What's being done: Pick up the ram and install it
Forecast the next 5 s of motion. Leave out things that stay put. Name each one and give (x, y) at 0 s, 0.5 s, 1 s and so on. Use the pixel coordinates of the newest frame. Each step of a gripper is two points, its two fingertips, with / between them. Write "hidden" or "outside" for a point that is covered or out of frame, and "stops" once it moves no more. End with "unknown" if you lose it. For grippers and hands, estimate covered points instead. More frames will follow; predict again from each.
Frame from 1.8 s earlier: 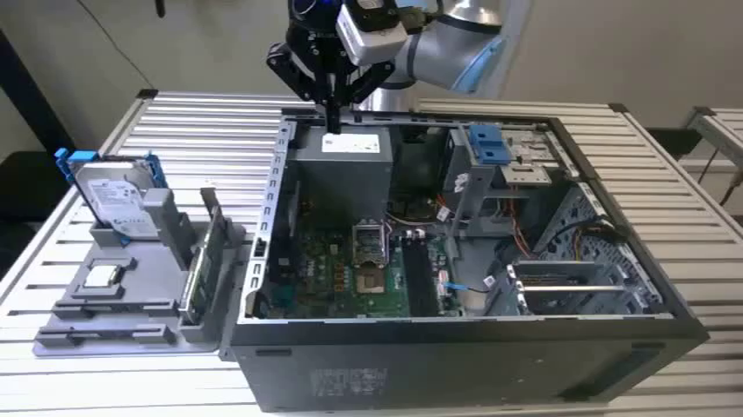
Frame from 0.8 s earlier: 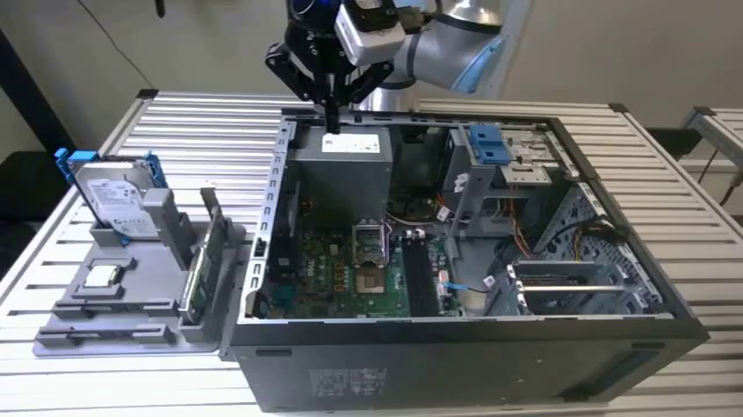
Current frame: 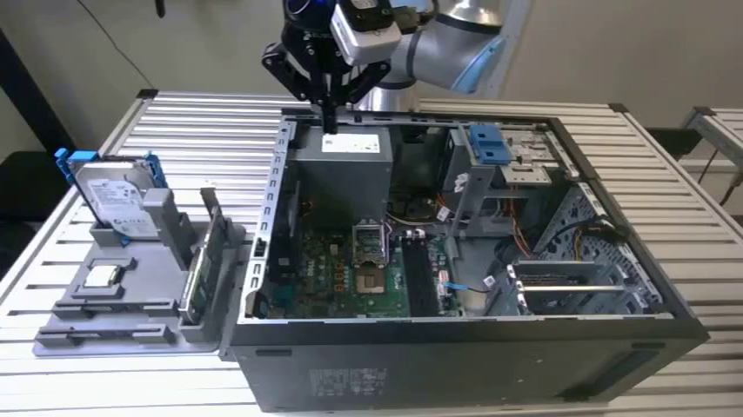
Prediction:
gripper: (331, 131)/(330, 131) (325, 131)/(325, 131) (319, 131)/(319, 131) (314, 131)/(314, 131) (309, 131)/(309, 131) (305, 132)/(305, 131) (301, 132)/(300, 131) (296, 131)/(296, 131) (292, 131)/(291, 131) (288, 132)/(287, 131) (284, 131)/(283, 131)

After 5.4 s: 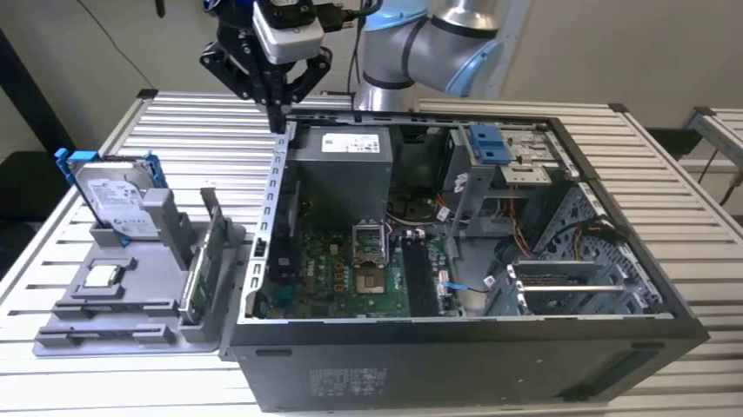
gripper: (280, 131)/(280, 131) (276, 131)/(275, 131) (272, 131)/(271, 131) (269, 131)/(268, 131) (265, 131)/(264, 131) (260, 132)/(259, 131) (255, 131)/(255, 131) (252, 131)/(252, 131) (248, 131)/(247, 131) (244, 132)/(243, 131) (240, 131)/(239, 131)

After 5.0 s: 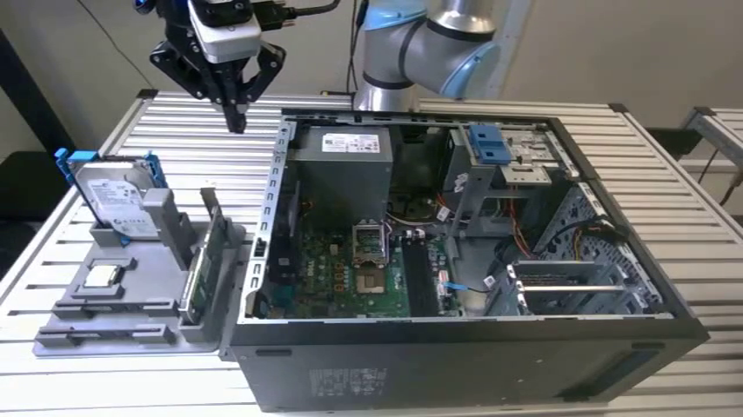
gripper: (240, 131)/(239, 131) (236, 131)/(236, 131) (230, 131)/(230, 131) (225, 132)/(224, 131) (219, 131)/(218, 131) (214, 131)/(214, 131) (209, 131)/(208, 131) (202, 132)/(202, 131) (196, 131)/(195, 131) (187, 131)/(186, 131) (180, 131)/(179, 131)

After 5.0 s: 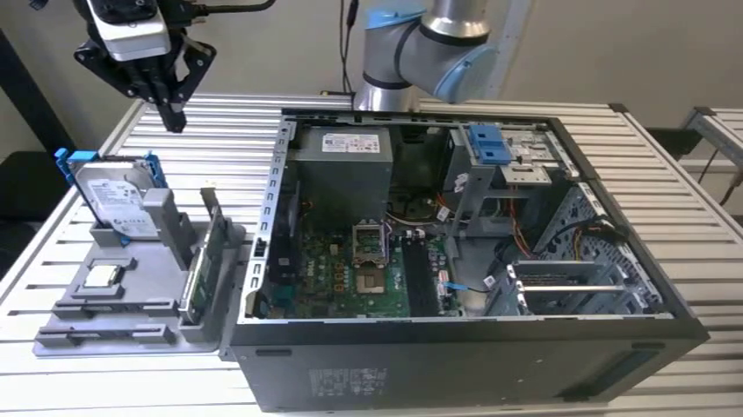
gripper: (180, 131)/(179, 131) (175, 132)/(174, 132) (170, 132)/(169, 132) (164, 132)/(164, 132) (158, 132)/(158, 132) (145, 133)/(144, 133) (132, 134)/(132, 134) (123, 135)/(122, 135) (116, 137)/(115, 137) (110, 138)/(110, 138) (104, 139)/(104, 139)

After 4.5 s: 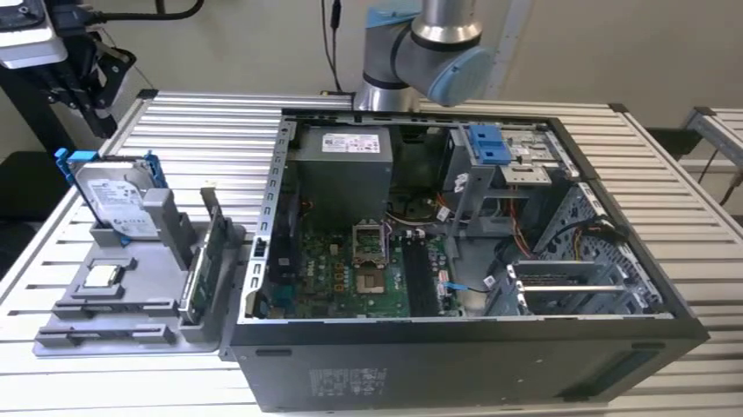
gripper: (110, 138)/(110, 138) (104, 139)/(104, 139) (100, 140)/(99, 140) (99, 140)/(99, 140) (98, 145)/(97, 144) (96, 149)/(95, 149) (93, 154)/(93, 154) (90, 160)/(90, 160) (86, 168)/(85, 168) (81, 175)/(81, 175) (76, 184)/(75, 184)

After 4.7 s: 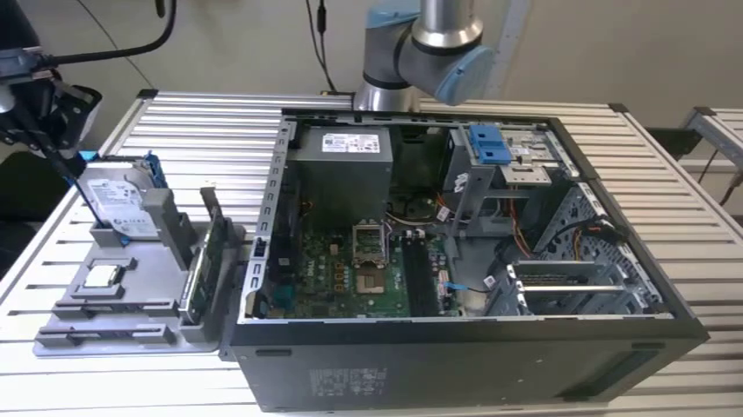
gripper: (79, 178)/(79, 178) (73, 187)/(72, 187) (65, 197)/(65, 197) (57, 206)/(57, 206) (51, 216)/(50, 216) (44, 226)/(44, 226) (40, 234)/(39, 234) (38, 238)/(38, 238) stops

